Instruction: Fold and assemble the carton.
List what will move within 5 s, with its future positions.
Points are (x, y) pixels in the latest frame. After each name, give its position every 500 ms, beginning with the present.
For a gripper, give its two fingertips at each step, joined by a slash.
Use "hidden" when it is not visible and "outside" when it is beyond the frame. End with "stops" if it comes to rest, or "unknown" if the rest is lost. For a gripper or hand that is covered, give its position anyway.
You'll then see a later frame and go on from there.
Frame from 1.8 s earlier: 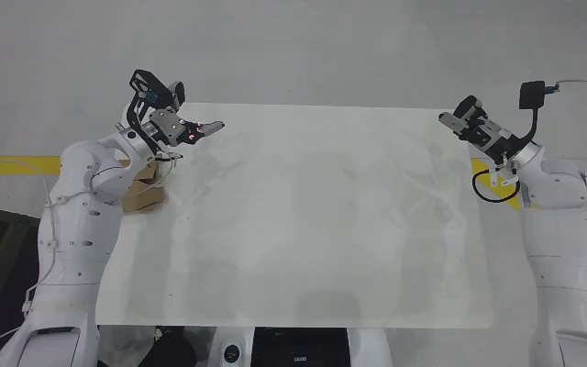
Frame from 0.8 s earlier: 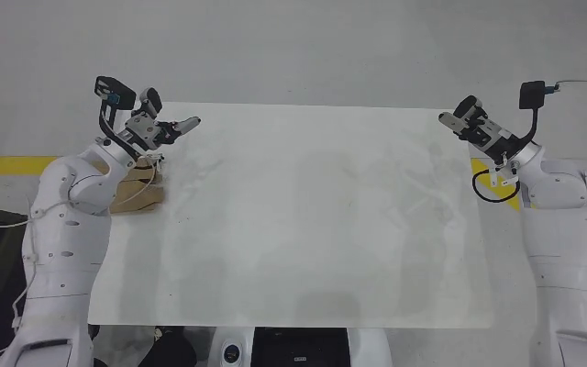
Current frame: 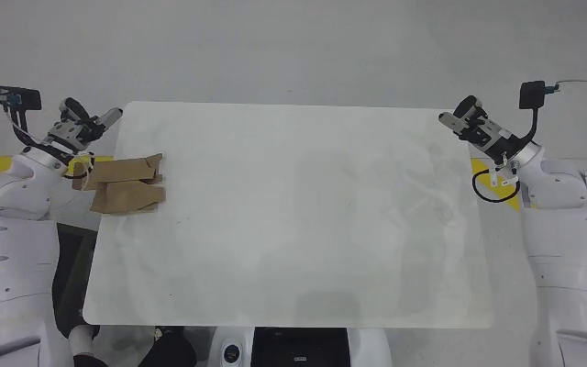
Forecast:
brown cardboard carton: (123, 183) (123, 183) (123, 183) (123, 183) (123, 183) (123, 183) (124, 183) (117, 161) (147, 116) (195, 95) (259, 104)
robot's left gripper: (78, 104)/(121, 111) (45, 125)/(91, 123) (19, 150)/(65, 140) (17, 153)/(63, 144) (34, 185)/(67, 160) (68, 191)/(87, 165) (88, 176)/(92, 160) (78, 138)/(78, 138) (101, 87)/(101, 87) (157, 64)/(157, 64) (231, 59)/(231, 59)

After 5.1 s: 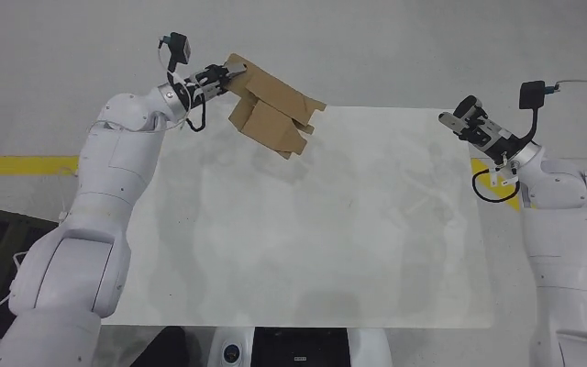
brown cardboard carton: (272, 107) (305, 145) (319, 161) (319, 161) (319, 161) (325, 173) (331, 185) (338, 195) (338, 195) (338, 193) (355, 157)
robot's left gripper: (246, 66)/(246, 66) (300, 108)/(300, 108) (313, 113)/(313, 113) (313, 113)/(313, 113) (313, 113)/(313, 113) (318, 116)/(318, 115) (334, 133)/(335, 133) (349, 147)/(349, 147) (354, 149)/(354, 149) (351, 136)/(359, 136) (317, 119)/(320, 114)
robot's right gripper: (440, 118)/(456, 101) (440, 118)/(456, 101) (440, 118)/(456, 101) (440, 118)/(456, 101) (440, 118)/(456, 101) (429, 125)/(445, 107) (379, 162)/(384, 137) (355, 188)/(356, 161) (345, 186)/(344, 178) (345, 184)/(345, 183) (374, 140)/(374, 140)

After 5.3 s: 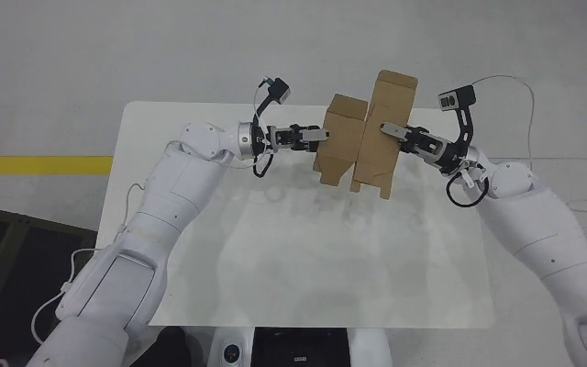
brown cardboard carton: (365, 136) (369, 132) (371, 131) (363, 149) (353, 170) (349, 183) (349, 185) (347, 186) (345, 186) (344, 189) (342, 192)
robot's left gripper: (322, 138)/(327, 133) (336, 144)/(341, 137) (349, 143)/(349, 143) (337, 154)/(337, 154) (329, 178)/(330, 178) (326, 186)/(326, 186) (326, 189)/(326, 189) (325, 190)/(325, 190) (324, 189)/(324, 189) (321, 199)/(321, 199) (320, 199)/(320, 199)
robot's right gripper: (380, 125)/(380, 125) (381, 120)/(380, 120) (385, 119)/(385, 119) (410, 135)/(399, 125) (409, 148)/(396, 142) (393, 171)/(383, 165) (391, 175)/(381, 169) (391, 175)/(381, 169) (395, 169)/(384, 167) (395, 168)/(381, 174) (382, 179)/(370, 184)

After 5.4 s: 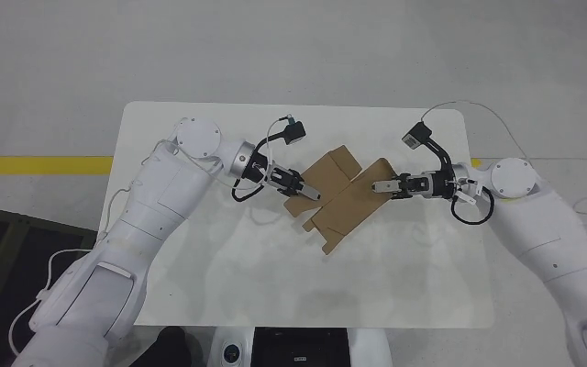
brown cardboard carton: (341, 195) (345, 184) (350, 174) (353, 164) (353, 155) (356, 154) (352, 156) stops
robot's left gripper: (320, 197)/(320, 197) (319, 198)/(319, 198) (311, 167)/(321, 160) (311, 157)/(317, 135) (316, 154)/(318, 127) (315, 150)/(316, 125) (314, 146)/(316, 121) (313, 145)/(317, 119) (317, 143)/(322, 134) (318, 143)/(318, 142) (317, 150)/(324, 142)
robot's right gripper: (376, 187)/(368, 190) (367, 189)/(367, 189) (372, 180)/(371, 180) (381, 164)/(381, 164) (378, 159)/(378, 159) (380, 160)/(380, 160) (375, 163)/(375, 163) stops

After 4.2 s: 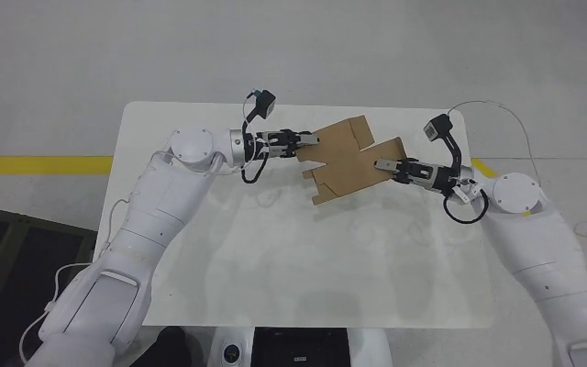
brown cardboard carton: (349, 159) (351, 158) (352, 158) (352, 161) (345, 175) (339, 189) (337, 191) (337, 191) (336, 190) (340, 189) (345, 189)
robot's left gripper: (316, 144)/(320, 139) (316, 147)/(323, 140) (321, 146)/(321, 146) (321, 147)/(321, 146) (322, 158)/(322, 158) (324, 180)/(324, 180) stops
robot's right gripper: (373, 163)/(373, 163) (375, 162)/(375, 162) (376, 161)/(376, 161) (383, 158)/(384, 163) (407, 160)/(402, 156) (377, 188)/(366, 180) (370, 185)/(357, 181) (362, 179)/(351, 181) (360, 173)/(350, 176) stops

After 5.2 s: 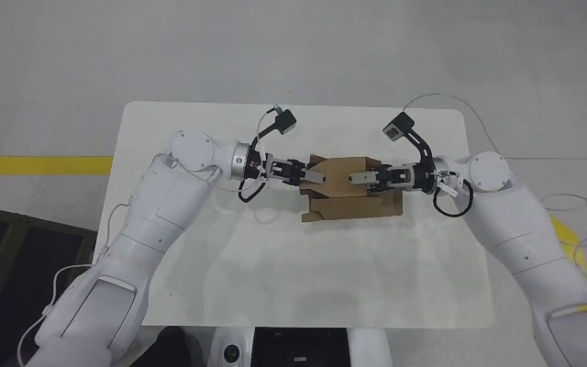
brown cardboard carton: (347, 189) (350, 186) (352, 183) (353, 182) (351, 183) (349, 185) (349, 188) (349, 192) (347, 195) (358, 177) (370, 167)
robot's left gripper: (326, 180)/(326, 180) (328, 180)/(328, 180) (324, 179)/(328, 176) (326, 174)/(316, 157) (339, 175)/(339, 162) (343, 176)/(349, 169) (326, 162)/(323, 149) (325, 158)/(326, 146) (330, 160)/(332, 149) (327, 159)/(328, 150) (340, 177)/(342, 170)
robot's right gripper: (351, 179)/(345, 181) (343, 180)/(343, 180) (345, 177)/(345, 177) (346, 173)/(346, 173) (343, 175)/(343, 175) (343, 175)/(343, 175) (348, 174)/(348, 174) (339, 186)/(339, 186) (336, 188)/(336, 188) (351, 169)/(350, 169) (362, 155)/(362, 155)

